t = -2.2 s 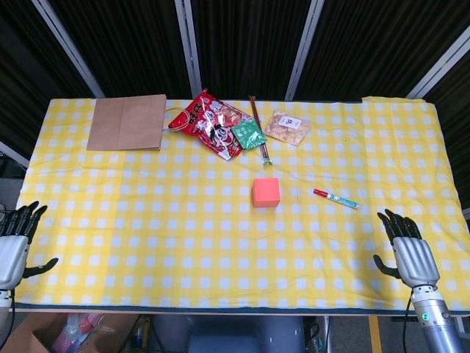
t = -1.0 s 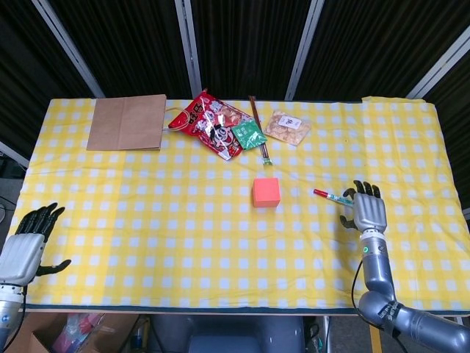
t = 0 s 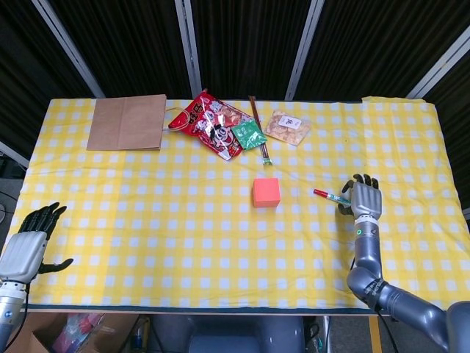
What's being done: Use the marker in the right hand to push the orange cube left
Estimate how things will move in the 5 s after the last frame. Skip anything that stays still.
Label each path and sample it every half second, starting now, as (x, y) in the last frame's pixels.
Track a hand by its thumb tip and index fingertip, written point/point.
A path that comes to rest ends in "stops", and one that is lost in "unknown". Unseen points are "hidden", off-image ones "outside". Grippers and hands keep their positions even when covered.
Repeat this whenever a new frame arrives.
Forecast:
orange cube: (267, 193) (267, 193) (267, 193) (267, 193) (267, 193) (267, 193) (266, 193) (262, 193) (248, 197) stops
marker with red cap: (336, 199) (336, 199) (335, 200) (334, 198) (338, 192) (336, 191) (317, 191) (298, 191) (285, 194) (289, 195) (291, 197)
right robot hand: (339, 204)/(343, 192) (339, 204)/(342, 193) (337, 204)/(340, 198) (336, 202)/(339, 197) (341, 196)/(344, 192) (340, 195)/(342, 189) (321, 195)/(322, 188) (301, 195)/(302, 188) (289, 197)/(289, 190) (293, 198)/(294, 191) (295, 201)/(296, 194)

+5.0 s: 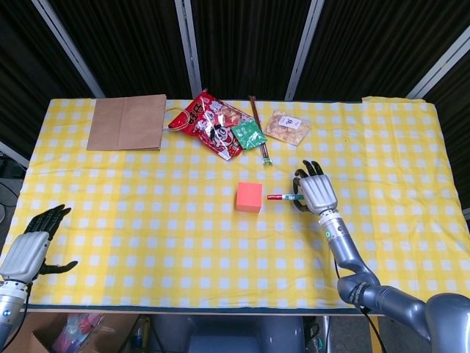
orange cube: (249, 197) (237, 198) (224, 200) (224, 200) (224, 200) (214, 197) (204, 193) (199, 190) stops
marker with red cap: (291, 197) (272, 199) (261, 202) (270, 204) (268, 209) (252, 208) (236, 204) (231, 200) (225, 199) (250, 199) (290, 195)
right robot hand: (295, 201)/(296, 194) (277, 202)/(277, 195) (266, 205)/(266, 198) (274, 206)/(275, 200) (273, 212)/(273, 205) (256, 211)/(256, 204) (240, 207)/(239, 200) (235, 203)/(234, 196) (230, 202)/(229, 195) (255, 202)/(254, 195) (294, 199)/(295, 192)

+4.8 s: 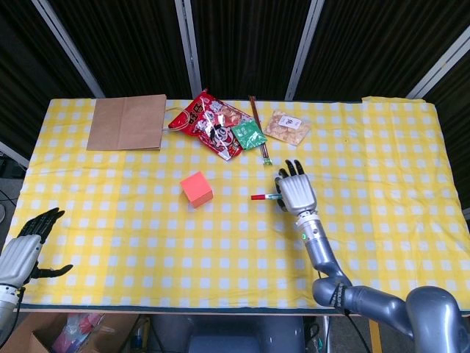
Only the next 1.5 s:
marker with red cap: (275, 196) (314, 194) (323, 195) (324, 194)
right robot hand: (279, 200)/(279, 193) (317, 198)/(319, 191) (329, 197)/(327, 189) (337, 202)/(331, 181)

